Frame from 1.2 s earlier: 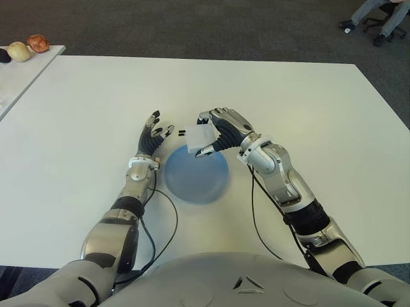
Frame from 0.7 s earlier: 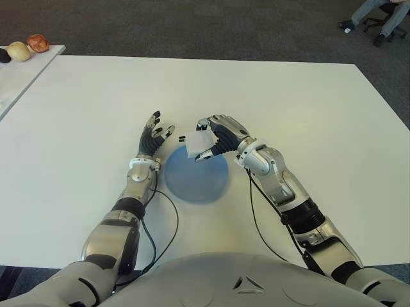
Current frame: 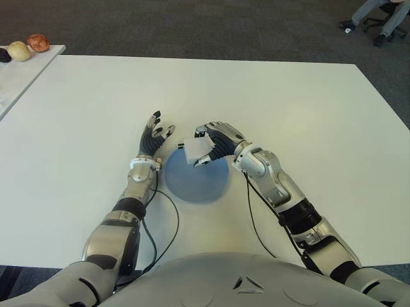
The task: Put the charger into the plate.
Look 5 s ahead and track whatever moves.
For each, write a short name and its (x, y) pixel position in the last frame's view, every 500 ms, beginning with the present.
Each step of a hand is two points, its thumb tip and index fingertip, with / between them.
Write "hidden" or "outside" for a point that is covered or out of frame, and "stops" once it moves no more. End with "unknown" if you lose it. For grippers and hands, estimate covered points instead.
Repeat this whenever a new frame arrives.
white charger: (199, 150) (204, 157) (213, 168) (212, 168) stops
right robot hand: (195, 166)/(196, 136) (192, 164)/(192, 131) (189, 162)/(184, 124) (192, 158)/(186, 119) (197, 149)/(193, 110) (211, 134)/(216, 97) (226, 121)/(240, 87) (232, 122)/(248, 95) (232, 125)/(245, 102) (232, 128)/(243, 109) (233, 129)/(242, 111)

